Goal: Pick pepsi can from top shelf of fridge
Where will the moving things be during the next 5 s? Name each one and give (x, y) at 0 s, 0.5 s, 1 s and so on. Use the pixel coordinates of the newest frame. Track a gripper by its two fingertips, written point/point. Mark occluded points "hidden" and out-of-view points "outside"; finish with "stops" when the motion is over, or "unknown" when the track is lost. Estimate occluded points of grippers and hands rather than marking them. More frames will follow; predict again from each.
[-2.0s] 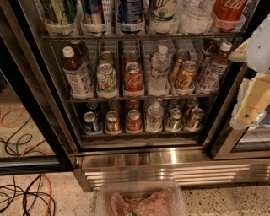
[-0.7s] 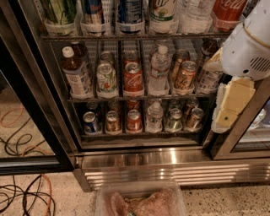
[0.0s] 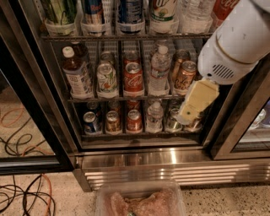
robot gripper with yellow fingers: (181, 121)/(202, 72) (169, 114)/(194, 70) (164, 111)/(192, 70) (148, 101)/(183, 66) (141, 93)/(181, 63) (136, 90)/(177, 62) (123, 84)/(166, 58) (115, 70)/(158, 48) (111, 63)/(155, 45) (107, 51)/(152, 39) (108, 40)/(153, 33)

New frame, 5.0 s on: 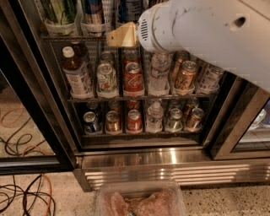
robot gripper with yellow fingers: (108, 40)/(153, 33) (112, 30)/(155, 26) (113, 24)/(155, 21) (112, 20)/(154, 17) (112, 16)/(153, 13) (112, 11)/(153, 10) (113, 8)/(152, 7) (111, 7)/(147, 6) (113, 6)/(144, 5) (115, 5)/(143, 5) (116, 3)/(145, 2)

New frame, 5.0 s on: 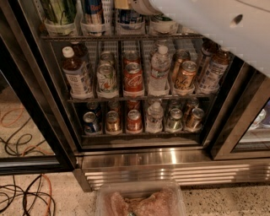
blue Pepsi can: (131, 10) (132, 7) (133, 5) (133, 5) (135, 4) (151, 9) (150, 18) (144, 37) (138, 48) (131, 61) (121, 84)
robot gripper with yellow fingers: (116, 3)/(145, 2) (118, 0)/(146, 0) (119, 0)/(147, 0) (119, 0)/(148, 0) (120, 0)/(150, 0) (136, 1)/(167, 3) (132, 5)/(166, 11) (126, 23)/(160, 32) (120, 35)/(155, 43) (112, 48)/(149, 57) (100, 72)/(140, 82)

